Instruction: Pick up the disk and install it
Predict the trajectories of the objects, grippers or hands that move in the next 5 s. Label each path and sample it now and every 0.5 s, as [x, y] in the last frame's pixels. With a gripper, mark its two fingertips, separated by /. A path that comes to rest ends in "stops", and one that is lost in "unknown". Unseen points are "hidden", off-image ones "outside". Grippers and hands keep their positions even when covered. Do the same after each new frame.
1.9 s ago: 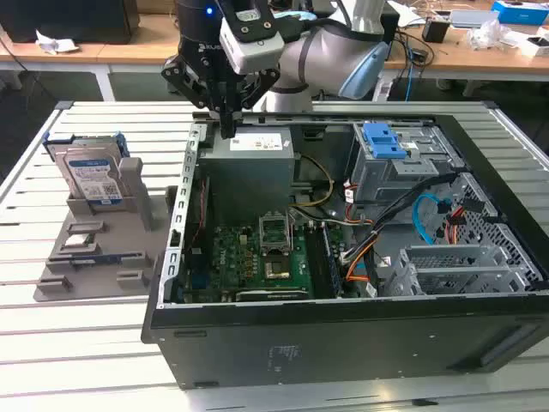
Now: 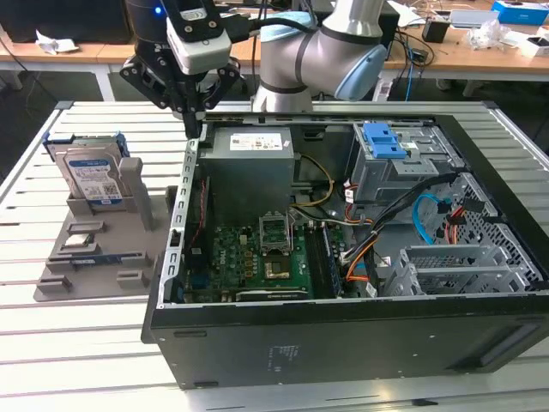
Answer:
gripper: [195, 133]/[195, 133] [178, 134]/[178, 134] [168, 134]/[168, 134] [159, 134]/[159, 134] [148, 134]/[148, 134] [137, 135]/[137, 135] [129, 135]/[129, 135] [116, 135]/[116, 135] [106, 135]/[106, 135] [97, 135]/[97, 135] [85, 136]/[85, 136]

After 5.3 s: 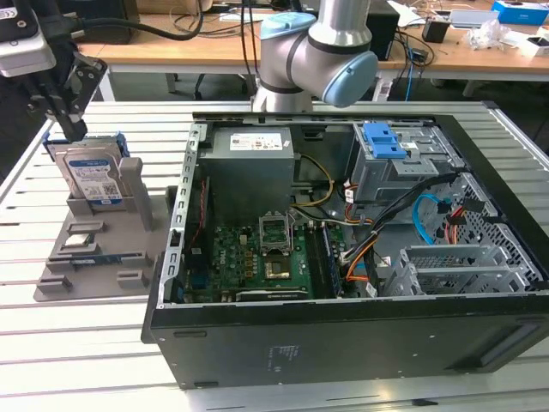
gripper: [78, 136]/[78, 136] [63, 136]/[63, 136] [50, 137]/[49, 137] [38, 137]/[38, 137] [30, 137]/[30, 137] [18, 138]/[18, 138] [6, 138]/[6, 138] [11, 134]/[11, 134] stops

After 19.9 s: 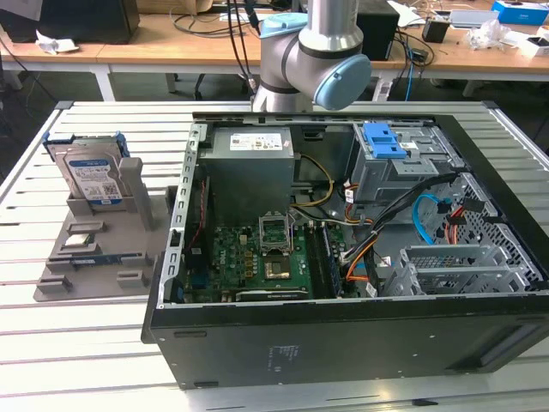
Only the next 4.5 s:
gripper: [3, 134]/[3, 134] [3, 133]/[3, 133] [4, 133]/[3, 133] [6, 130]/[1, 137] [12, 122]/outside [13, 120]/outside [14, 118]/outside [19, 112]/outside [22, 109]/[2, 131] [27, 105]/[7, 127]

